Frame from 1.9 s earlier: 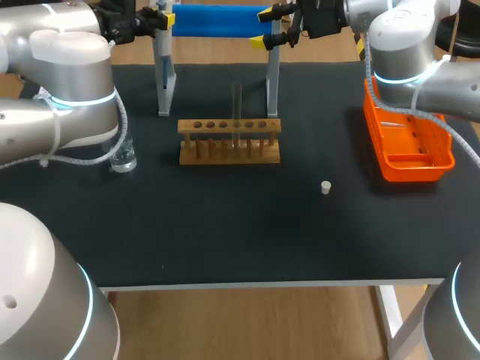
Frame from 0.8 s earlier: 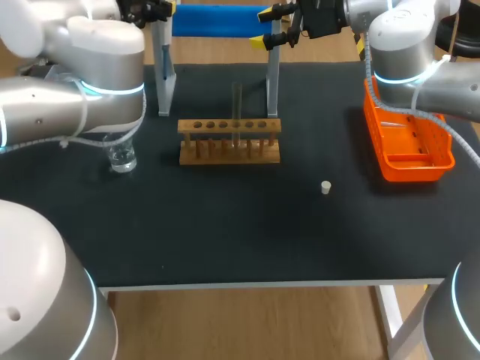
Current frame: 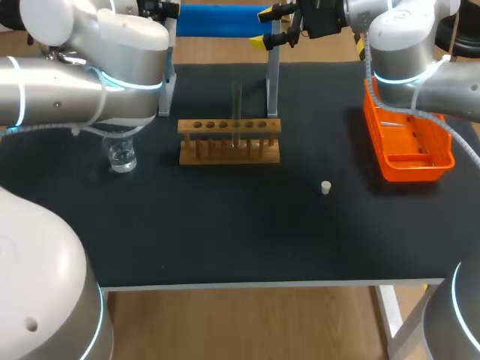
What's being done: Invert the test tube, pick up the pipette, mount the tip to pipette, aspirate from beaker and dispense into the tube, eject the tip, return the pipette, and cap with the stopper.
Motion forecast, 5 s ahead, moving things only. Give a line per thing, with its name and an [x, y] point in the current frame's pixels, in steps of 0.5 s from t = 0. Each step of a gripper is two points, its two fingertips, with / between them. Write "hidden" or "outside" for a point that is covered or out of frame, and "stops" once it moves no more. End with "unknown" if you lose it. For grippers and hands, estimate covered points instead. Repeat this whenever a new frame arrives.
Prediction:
white pipette with blue tip: [169, 38] [171, 36] [173, 35] [178, 38] stops
robot's left gripper: [169, 4]/[178, 6] [170, 9]/[179, 11] [171, 13]/[180, 15] [170, 18]/[188, 20] [171, 12]/[203, 17] [174, 17]/[207, 24] [197, 30]/[223, 46] [207, 47]/[219, 72] [224, 70]/[229, 95] [238, 86]/[240, 110] [241, 91]/[247, 116]

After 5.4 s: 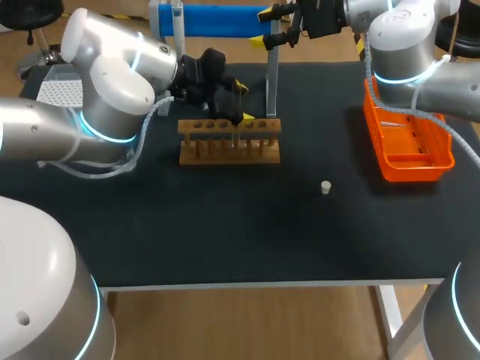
robot's right gripper: [248, 42]/[255, 20] [248, 42]/[255, 20] [248, 42]/[255, 20] [248, 42]/[255, 20] [259, 47]/[265, 23] [313, 85]/[319, 59] [340, 150]/[348, 122] [335, 182]/[345, 154] [327, 194]/[337, 167] [323, 200]/[333, 174] [323, 200]/[333, 177]

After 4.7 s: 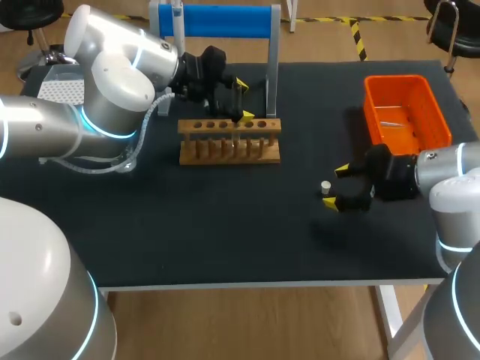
small white stopper: [325, 187] [325, 187] [325, 187] [325, 187] [325, 187] [325, 187] [325, 187] [325, 187] [325, 187] [325, 187] [319, 177]
robot's right gripper: [323, 201]/[333, 176] [323, 198]/[331, 179] [321, 196]/[328, 179] [320, 196]/[328, 180] [319, 195]/[326, 181] [319, 193]/[325, 181] [318, 193]/[324, 181] [318, 192]/[324, 181] [319, 191]/[324, 183] [320, 189]/[322, 185] [315, 179]/[317, 175]

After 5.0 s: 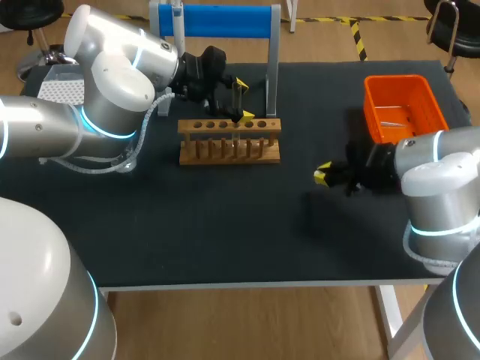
small white stopper: [319, 177] [313, 119] [307, 92] [306, 92] [293, 86] [264, 71] [252, 71] [245, 75] [241, 78] [239, 81] [239, 82]
robot's right gripper: [315, 179]/[317, 175] [309, 122]/[311, 117] [303, 93]/[304, 88] [303, 93]/[303, 88] [289, 88]/[289, 83] [260, 71]/[260, 66] [245, 72]/[245, 67] [239, 76]/[239, 71] [236, 81]/[236, 76] stops

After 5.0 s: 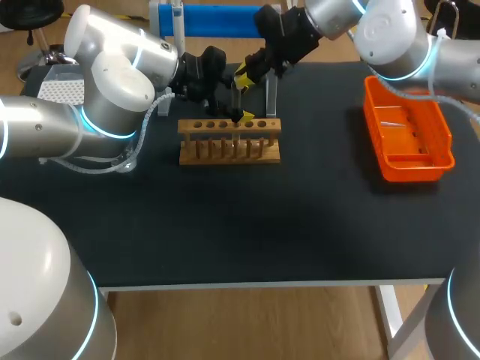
robot's right gripper: [236, 84]/[235, 79] [234, 80]/[234, 75] [233, 80]/[233, 75] [232, 83]/[232, 78] [232, 82]/[232, 78] [231, 82]/[231, 77] [232, 83]/[232, 78] [233, 86]/[232, 82] [235, 90]/[235, 84] [239, 94]/[238, 70] [241, 81]/[240, 73]

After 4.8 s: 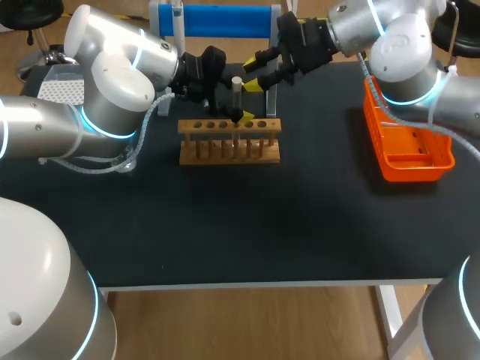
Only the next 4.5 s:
robot's right gripper: [243, 88]/[241, 72] [239, 74]/[239, 74] [234, 74]/[234, 74] [232, 76]/[231, 76] [231, 80]/[231, 80] [231, 78]/[231, 78] [237, 75]/[234, 61] [266, 87]/[263, 63] [293, 101]/[291, 76] [293, 101]/[291, 76]

